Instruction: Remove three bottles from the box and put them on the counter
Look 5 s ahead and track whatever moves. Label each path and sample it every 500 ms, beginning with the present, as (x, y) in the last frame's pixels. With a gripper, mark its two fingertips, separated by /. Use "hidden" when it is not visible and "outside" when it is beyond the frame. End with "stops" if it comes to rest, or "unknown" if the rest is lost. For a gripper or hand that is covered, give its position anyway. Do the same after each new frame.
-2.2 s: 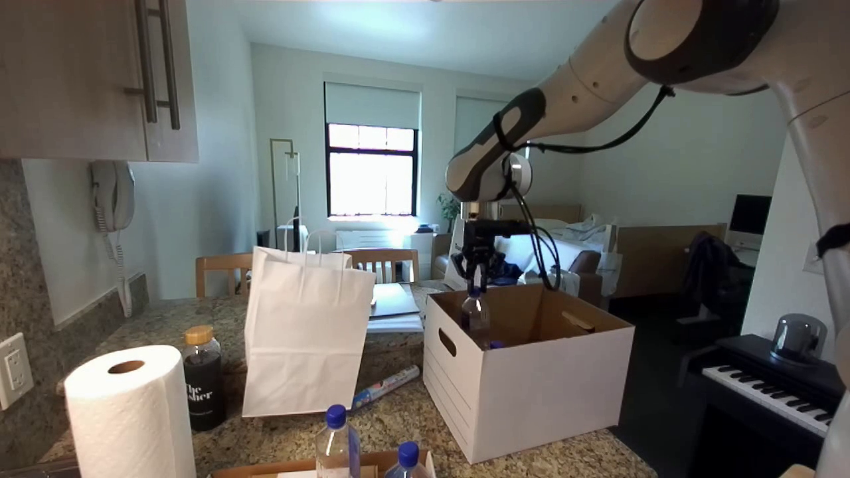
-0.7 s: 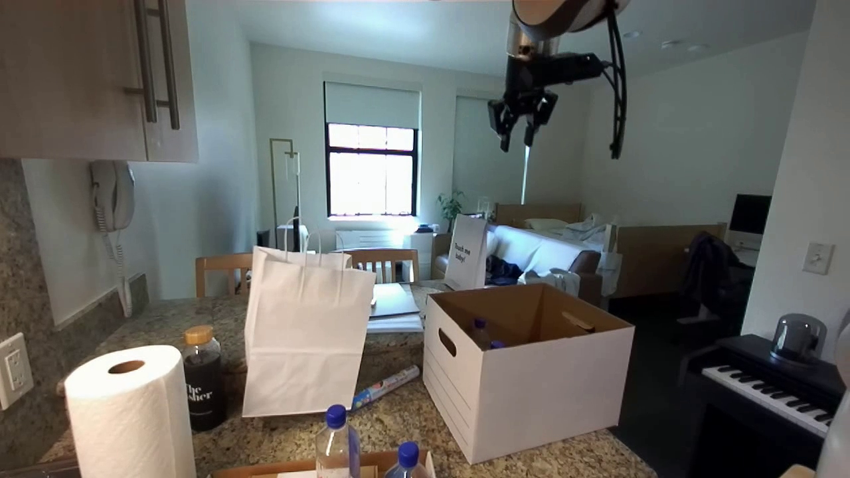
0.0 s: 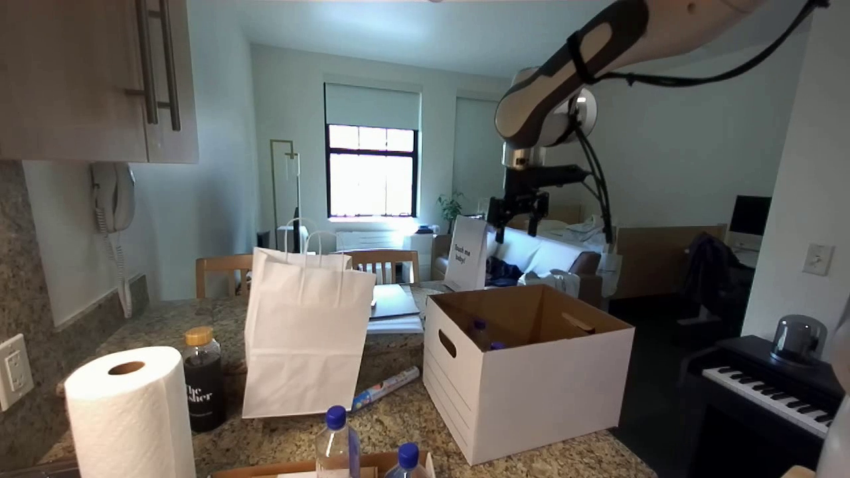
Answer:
clear water bottle with blue cap: (478, 355) (478, 355) (478, 355) (478, 355) (478, 355) (478, 355) (478, 355) (478, 355) (488, 339) (506, 307) (503, 252)
gripper: (531, 236)/(501, 242) (512, 304)/(483, 313) (501, 318)/(477, 329) (499, 313)/(476, 323) (494, 314)/(470, 321) (490, 323)/(464, 327) (482, 327)/(467, 328) (480, 327)/(470, 328) (484, 319)/(474, 320) (512, 284)/(502, 287) (506, 222)/(496, 226)

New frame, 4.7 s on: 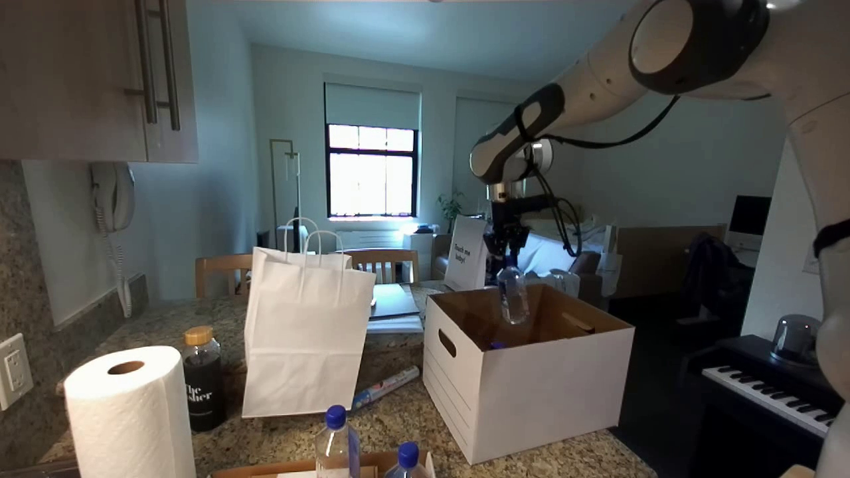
clear water bottle with blue cap: (513, 293) (499, 233) (486, 202) (470, 213) (463, 219) (456, 226) (377, 291) (276, 383) (269, 450) (276, 474) (260, 463)
gripper: (514, 265)/(504, 268) (503, 202)/(493, 205) (492, 167)/(483, 170) (473, 176)/(467, 181) (467, 170)/(466, 174) (464, 179)/(463, 183) (372, 232)/(374, 239) (269, 316)/(272, 329) (259, 392)/(258, 407) (283, 426)/(277, 440) (257, 405)/(245, 417)

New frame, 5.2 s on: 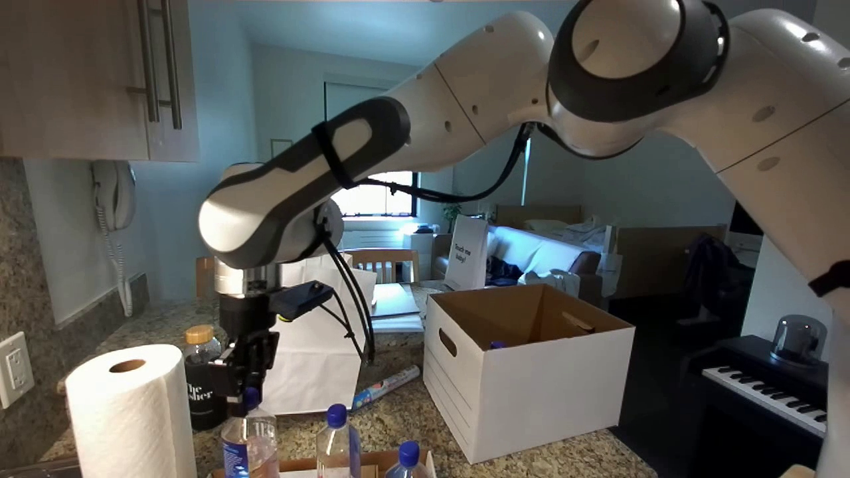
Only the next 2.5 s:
clear water bottle with blue cap: (251, 457) (260, 465) (268, 474) stops
gripper: (255, 402)/(242, 413) (271, 420)/(258, 432) (261, 383)/(235, 405) (312, 274)/(288, 297) (401, 181)/(378, 187) (502, 157)/(476, 158)

